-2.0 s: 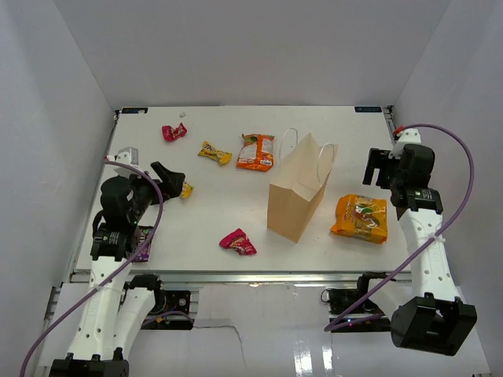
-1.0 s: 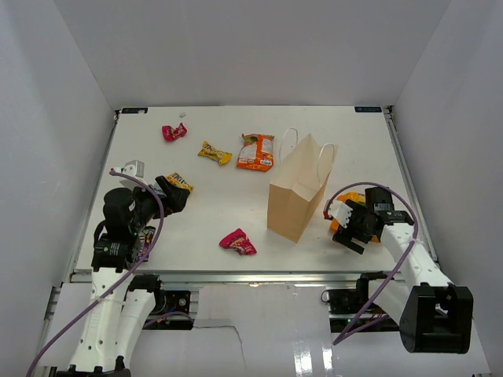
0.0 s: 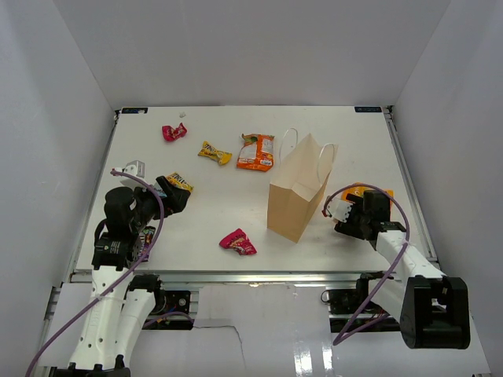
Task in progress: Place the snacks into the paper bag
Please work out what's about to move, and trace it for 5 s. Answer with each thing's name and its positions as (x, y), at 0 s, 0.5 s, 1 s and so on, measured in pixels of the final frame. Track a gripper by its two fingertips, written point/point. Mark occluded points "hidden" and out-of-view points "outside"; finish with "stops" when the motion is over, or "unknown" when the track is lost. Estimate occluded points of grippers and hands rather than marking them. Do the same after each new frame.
large yellow-orange snack bag: (365, 206) (360, 208) (361, 182) (364, 130) (354, 98) (331, 117) (325, 140) (320, 159) (305, 182) (299, 186) (299, 186)
robot's left gripper: (166, 196)/(188, 191) (167, 197)/(188, 192) (166, 198)/(188, 192) (167, 198)/(188, 192) (167, 198)/(188, 192) (168, 198)/(189, 192) (168, 199)/(189, 193) (171, 199)/(191, 193) (190, 211)/(206, 203) (219, 254)/(242, 247) (230, 246)/(247, 237)
robot's right gripper: (354, 226)/(362, 206) (362, 210)/(364, 207) (361, 179)/(363, 177) (370, 126)/(373, 124) (363, 86)/(365, 86) (342, 111)/(343, 112) (336, 133)/(338, 133) (326, 154)/(328, 155) (313, 145)/(328, 141) (324, 140)/(348, 121) (335, 164)/(362, 148)

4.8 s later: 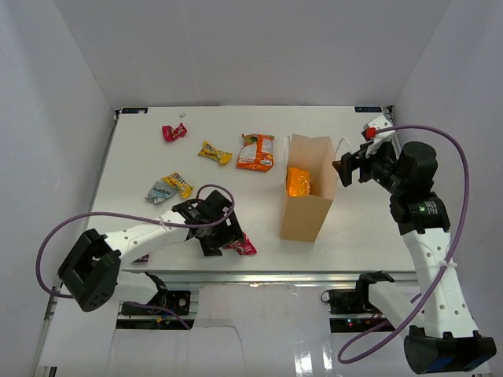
red snack packet: (238, 243) (246, 243) (264, 192) (284, 151) (304, 163) (306, 185) stops
orange and white snack pouch: (256, 152) (256, 152) (256, 152) (256, 152) (256, 152) (256, 152) (256, 152) (256, 152) (260, 152) (254, 152) (247, 143)
robot's left gripper: (222, 253)/(244, 243) (237, 241)/(242, 239) (241, 204)/(241, 204) (281, 144)/(281, 144) (292, 150)/(305, 151) (229, 118)/(250, 118) (234, 152)/(251, 147) (239, 150)/(256, 146) (247, 160)/(257, 158) (250, 159)/(250, 159) (241, 142)/(241, 142)
robot's right gripper: (333, 162)/(359, 146) (336, 165)/(362, 149) (335, 163)/(361, 145) (335, 158)/(362, 141) (340, 152)/(368, 136) (344, 146)/(374, 131) (349, 155)/(378, 148) (349, 165)/(377, 161) (346, 172)/(372, 168) (345, 173)/(371, 169) (343, 176)/(369, 171)

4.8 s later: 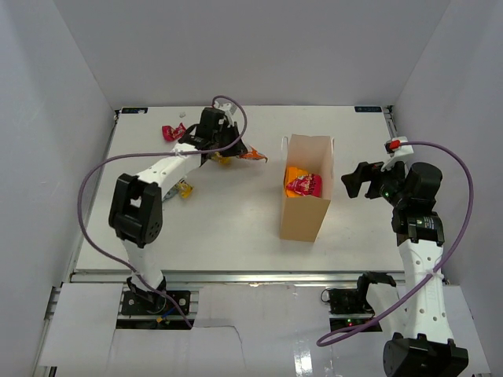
orange and white snack pouch: (248, 152) (247, 134) (259, 121) (313, 138) (311, 159) (296, 192) stops
purple-brown M&M's packet: hidden hidden (142, 243) (142, 243) (142, 243) (142, 243) (142, 243) (142, 243) (143, 243) (146, 238) (152, 234)
robot's left gripper: (246, 150)/(246, 150) (235, 135)/(235, 135) (247, 111)/(247, 111) (311, 134)/(311, 134) (306, 141)/(313, 146) (305, 133)/(315, 140) (221, 143)/(245, 146) (165, 226)/(184, 208) (138, 229)/(157, 213) (143, 238)/(160, 228) (154, 230)/(155, 229)
robot's right gripper: (343, 176)/(369, 171) (343, 176)/(369, 171) (342, 176)/(368, 171) (343, 176)/(369, 171) (343, 176)/(369, 171) (343, 176)/(369, 171) (344, 143)/(371, 122) (279, 125)/(295, 97) (237, 138)/(250, 111) (240, 151)/(253, 127) (242, 151)/(255, 126)

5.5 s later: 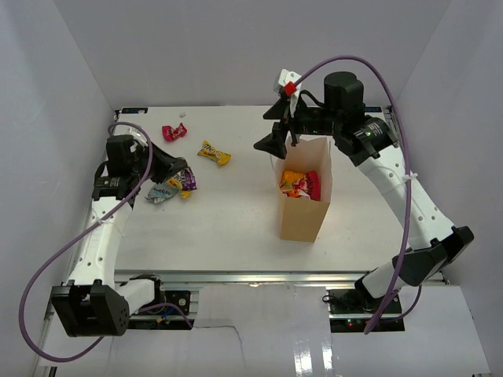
purple-brown M&M's packet: (186, 175) (227, 145) (235, 139) (242, 132) (269, 123) (292, 161) (293, 171) stops
yellow M&M's packet: (178, 185) (178, 185) (178, 185) (178, 185) (178, 185) (178, 185) (178, 185) (180, 182) (197, 159) (215, 159) (222, 157)
robot's left gripper: (185, 164)/(186, 163) (228, 132)/(229, 131) (232, 128)/(232, 127) (227, 125)/(233, 110) (179, 139)/(195, 119) (157, 204)/(172, 182) (171, 196)/(186, 180) (181, 187)/(184, 184) (206, 163)/(209, 162) (222, 165)/(223, 167) (228, 163)/(230, 166)
robot's right gripper: (253, 145)/(261, 118) (223, 166)/(236, 139) (226, 147)/(241, 131) (229, 141)/(232, 137) (281, 117)/(284, 113) (289, 159)/(303, 144) (284, 167)/(299, 139) (270, 163)/(280, 134) (230, 146)/(241, 135) (211, 140)/(225, 134) (210, 150)/(219, 147)

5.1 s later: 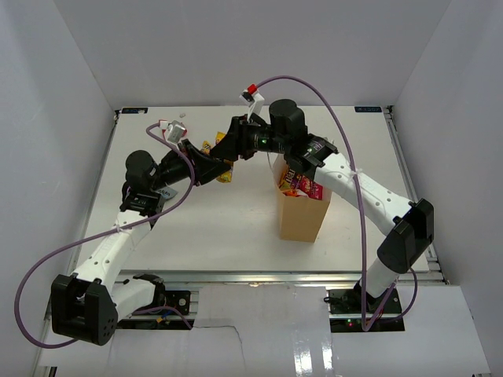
yellow M&M's packet: (224, 157) (232, 150) (270, 122) (303, 152) (310, 181) stops
grey-blue snack packet: (160, 192) (160, 192) (160, 192) (160, 194) (157, 198) (154, 202) (156, 203) (157, 202) (166, 188) (186, 178) (211, 180)
robot's left gripper: (227, 161)/(230, 165) (221, 155)/(229, 164) (178, 166)/(199, 159) (152, 192)/(173, 182) (150, 197)/(167, 193) (162, 203)/(163, 203) (140, 205)/(154, 184) (150, 217)/(154, 203) (159, 199)/(160, 198) (189, 183)/(190, 182) (207, 188)/(207, 188)
robot's right gripper: (211, 151)/(218, 148) (217, 144)/(220, 143) (266, 106)/(270, 102) (289, 140)/(300, 131) (289, 140)/(305, 126) (289, 138)/(304, 123) (287, 139)/(303, 124) (283, 143)/(298, 125) (276, 177)/(277, 143) (239, 201)/(230, 167) (228, 213)/(210, 191)

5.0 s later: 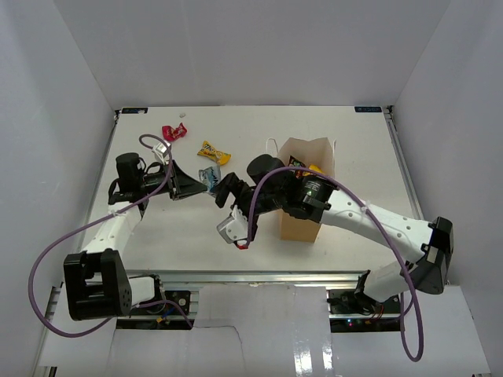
grey-blue snack packet: (210, 179) (218, 185) (220, 187) (240, 160) (288, 137) (288, 179) stops
yellow M&M's packet: (215, 154) (215, 154) (215, 154) (215, 154) (215, 154) (215, 154) (215, 157) (214, 163) (213, 178) stops
robot's left gripper: (207, 188)/(207, 187) (215, 197)/(215, 197) (212, 184)/(214, 179) (189, 157)/(204, 149) (188, 157)/(203, 144) (189, 161)/(206, 148) (204, 163)/(210, 154) (208, 162)/(212, 158) (214, 162)/(216, 161) (200, 182)/(212, 170) (208, 184)/(216, 175)
robot's right gripper: (229, 214)/(211, 191) (220, 196)/(212, 191) (218, 191)/(217, 190) (230, 150)/(231, 148) (289, 135)/(290, 134) (284, 152)/(302, 136) (282, 150)/(300, 127) (279, 161)/(292, 133) (270, 179)/(275, 149) (258, 189)/(260, 160) (259, 184)/(264, 155)

